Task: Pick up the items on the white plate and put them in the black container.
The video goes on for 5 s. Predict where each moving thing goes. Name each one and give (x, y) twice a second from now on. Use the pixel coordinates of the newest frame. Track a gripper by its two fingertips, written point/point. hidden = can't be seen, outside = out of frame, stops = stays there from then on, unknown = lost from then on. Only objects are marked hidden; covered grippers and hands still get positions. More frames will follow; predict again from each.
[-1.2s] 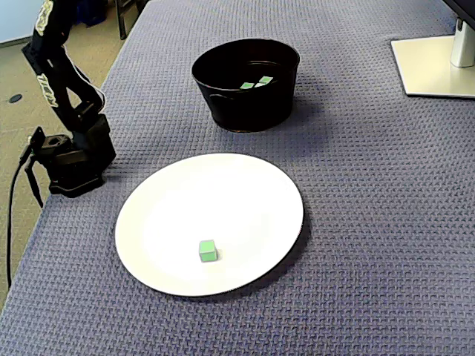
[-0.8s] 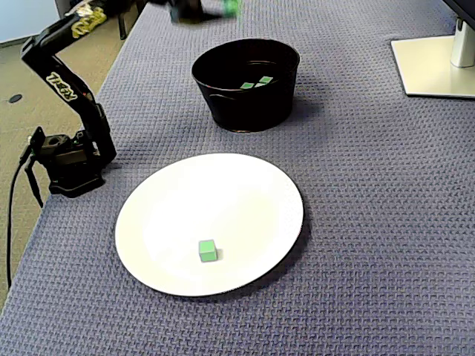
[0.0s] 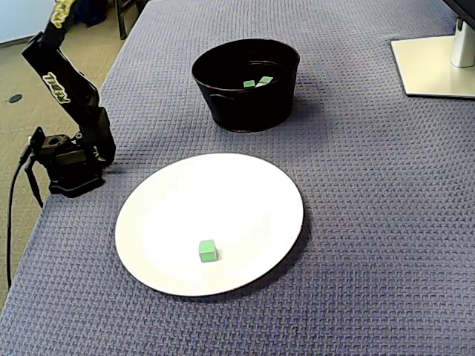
gripper: outside (216, 47)/(248, 11) (213, 181)/(237, 147) (191, 223)/(211, 185) (198, 259)/(219, 218) (205, 266)/(225, 229) (208, 275)/(226, 240) (208, 280)/(213, 269) (209, 278)/(210, 276) (210, 6)/(211, 1) outside

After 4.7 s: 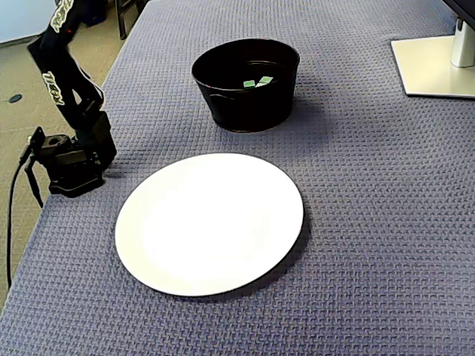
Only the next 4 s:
gripper: outside outside (242, 73)/(241, 70) (227, 21)/(223, 4) (107, 43)/(110, 40) (142, 125)/(143, 124) (147, 164)/(147, 163) (145, 167)/(146, 164) unknown

